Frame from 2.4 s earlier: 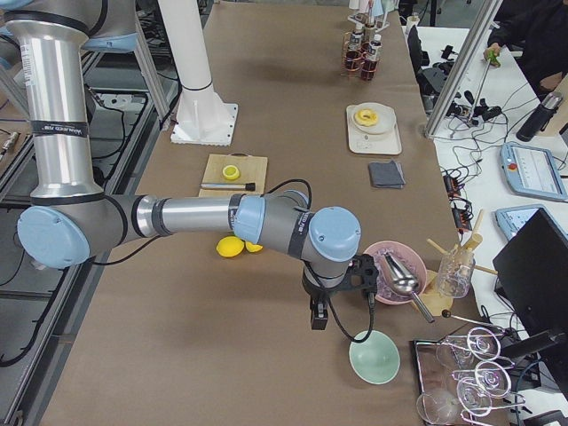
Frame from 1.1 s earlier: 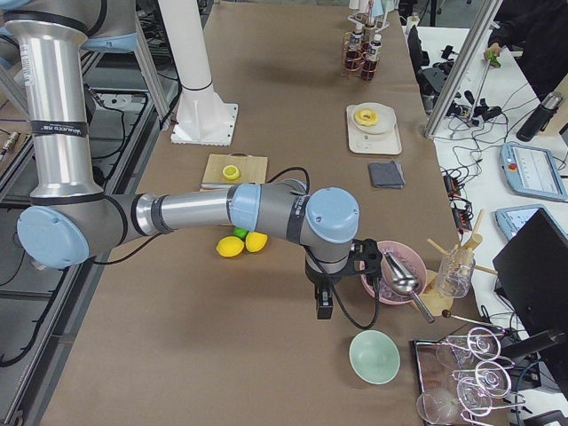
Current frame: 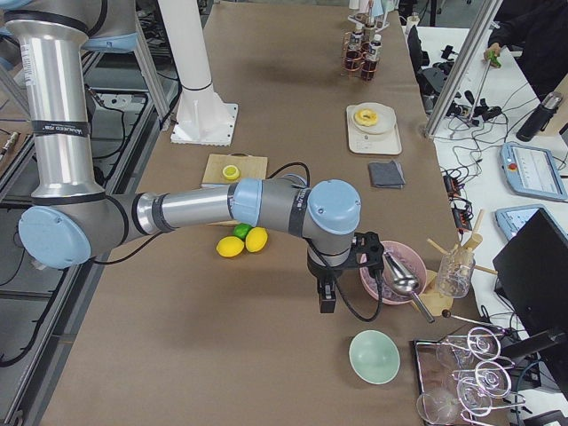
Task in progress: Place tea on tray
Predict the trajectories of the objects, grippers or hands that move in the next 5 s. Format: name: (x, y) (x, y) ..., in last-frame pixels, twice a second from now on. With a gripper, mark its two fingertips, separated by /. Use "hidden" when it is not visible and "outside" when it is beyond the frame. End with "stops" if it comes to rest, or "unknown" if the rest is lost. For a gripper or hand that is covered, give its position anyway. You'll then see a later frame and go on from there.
robot's left gripper: outside outside outside outside outside outside outside/(336, 2) (340, 1)/(335, 9) (337, 10)/(335, 18) (345, 14)/(345, 24) (351, 19)/(351, 29)

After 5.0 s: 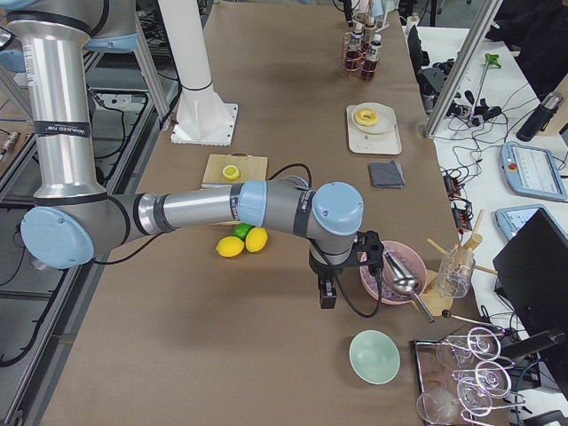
tea bottle with white cap: (354, 49) (354, 49) (354, 49) (354, 49) (354, 49) (356, 37) (357, 25) (353, 22) (337, 38) (322, 56) (312, 80)
robot's left gripper: (351, 20)/(351, 30) (356, 26)/(355, 36) (358, 29)/(357, 37) (359, 30)/(358, 38) (359, 31)/(359, 35) (362, 24)/(362, 27) (367, 11)/(367, 14) outside (349, 7)/(349, 9) (327, 33)/(328, 37) (316, 62)/(317, 66)

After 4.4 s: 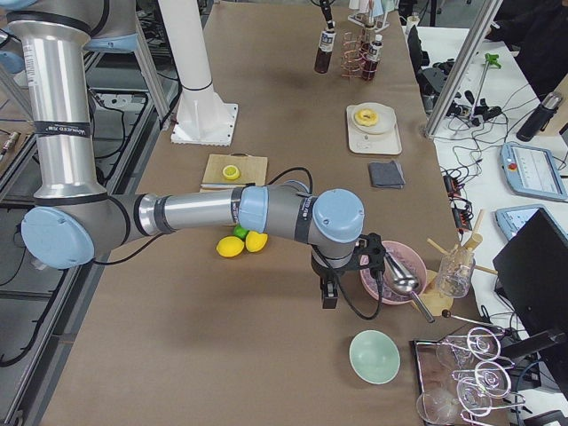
tea bottle with white cap: (325, 50) (315, 74) (305, 99) (301, 106) stops
robot's left gripper: (331, 28)/(332, 31) (319, 55)/(320, 58) (307, 79)/(308, 84) (302, 86)/(303, 91) (303, 89)/(304, 94) (303, 86)/(304, 95) (309, 79)/(310, 91) (324, 59)/(322, 71) (329, 54)/(328, 66) (322, 36)/(321, 48) (330, 7)/(327, 20)
robot's right gripper: (325, 264)/(327, 300) (327, 264)/(329, 300) (328, 265)/(333, 301) (328, 266)/(333, 302) (329, 265)/(333, 301) (331, 265)/(335, 300) (337, 261)/(341, 296) (342, 254)/(347, 288) (347, 245)/(351, 278) (348, 225)/(353, 257) (348, 181)/(353, 208)

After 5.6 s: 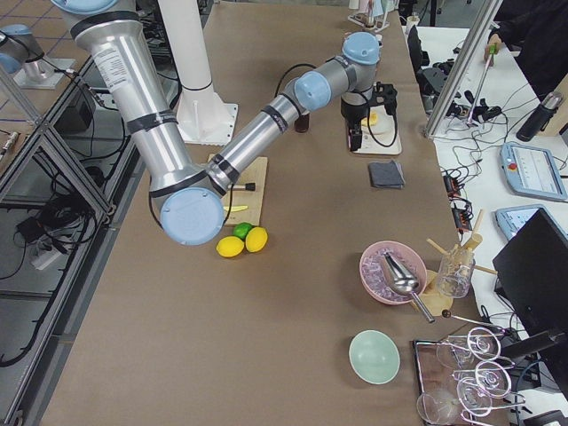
robot's right gripper: (350, 124)/(353, 146) (341, 91)/(341, 111) (325, 75)/(325, 91) (318, 74)/(318, 88) (316, 71)/(316, 84) (312, 76)/(313, 89) (311, 79)/(311, 91) (307, 82)/(307, 94) (305, 84)/(304, 95) stops

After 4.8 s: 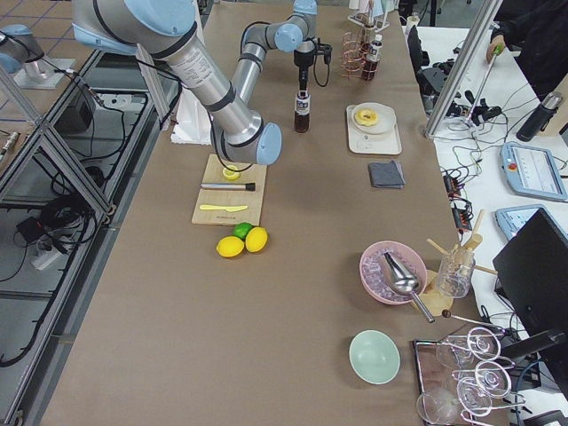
tea bottle with white cap: (302, 110) (307, 106) (313, 102) (324, 102) (346, 110) (367, 119) (379, 124) stops
robot's right gripper: (304, 87)/(304, 96) (303, 90)/(303, 95) (305, 85)/(305, 90) (324, 77)/(324, 82) (364, 85)/(364, 90) (387, 99)/(387, 104) (381, 102)/(382, 107) (379, 105)/(380, 110) (380, 105)/(381, 110) (381, 95)/(384, 109) (371, 79)/(372, 92)

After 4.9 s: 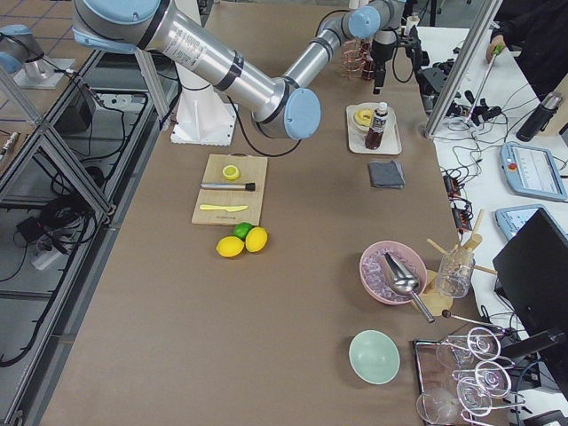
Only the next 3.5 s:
robot's right gripper: (375, 81)/(376, 95) (350, 101)/(351, 114) (341, 164)/(348, 179) (334, 225)/(341, 250) (325, 245)/(330, 274) (323, 251)/(329, 281) stops

